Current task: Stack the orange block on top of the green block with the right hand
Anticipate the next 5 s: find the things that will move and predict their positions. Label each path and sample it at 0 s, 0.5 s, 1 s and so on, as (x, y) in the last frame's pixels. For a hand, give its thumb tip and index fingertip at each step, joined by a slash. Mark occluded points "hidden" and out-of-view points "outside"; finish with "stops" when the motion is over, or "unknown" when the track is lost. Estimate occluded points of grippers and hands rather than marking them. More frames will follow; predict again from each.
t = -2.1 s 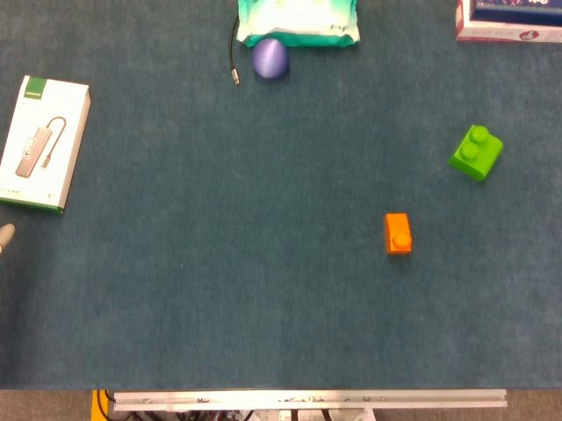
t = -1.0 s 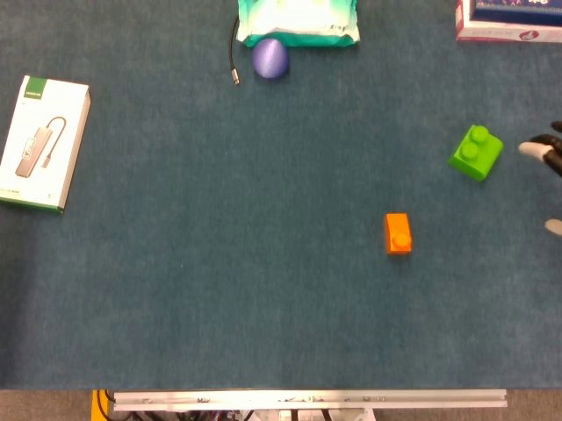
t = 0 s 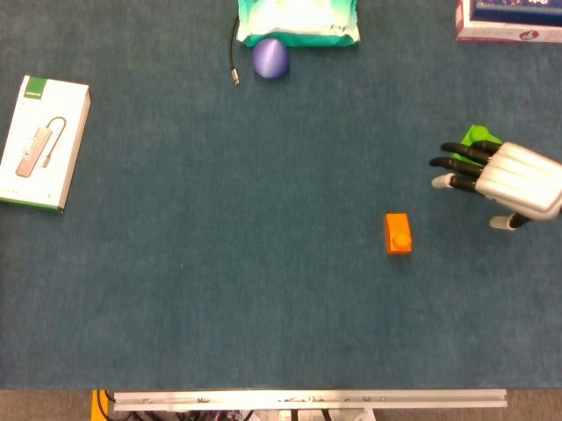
orange block: (398, 233) (398, 233) (398, 233) (398, 233) (398, 233) (398, 233) (400, 233) (405, 228) (415, 200) (436, 171) (462, 150)
right robot hand: (492, 222)/(433, 183) (458, 226)/(399, 199) (439, 232)/(379, 213) (432, 235)/(371, 220) (423, 238)/(362, 225) (419, 238)/(366, 227) (416, 235)/(379, 227) (415, 227)/(392, 221) (427, 202)/(403, 192) (449, 175)/(428, 160) (474, 157)/(456, 139)

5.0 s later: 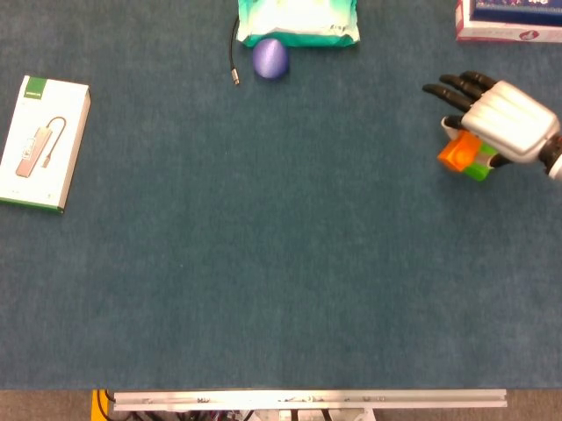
orange block: (462, 150) (468, 145) (470, 148) (474, 155) (480, 149) (483, 143) (483, 139) (479, 137) (476, 138) stops
right robot hand: (474, 157)/(456, 139) (482, 153)/(465, 132) (484, 156)/(468, 134) (489, 162)/(470, 141) (496, 155)/(475, 136) (498, 149)/(477, 131) (497, 145)/(477, 127) (492, 142)/(474, 125) (489, 142)/(470, 126) stops

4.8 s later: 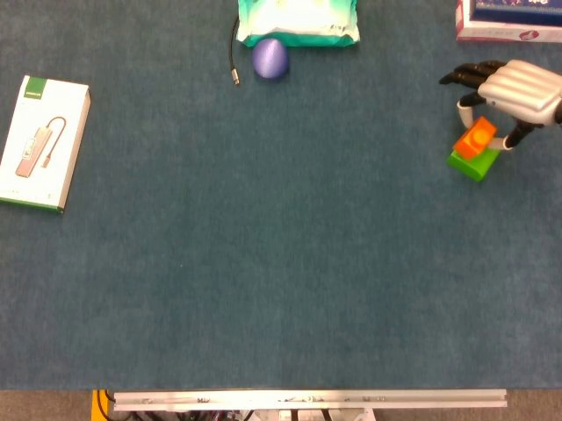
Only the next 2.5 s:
right robot hand: (488, 142)/(469, 126) (489, 143)/(470, 128) (491, 146)/(472, 130) (492, 149)/(474, 133) (502, 153)/(454, 111) (520, 137)/(461, 74)

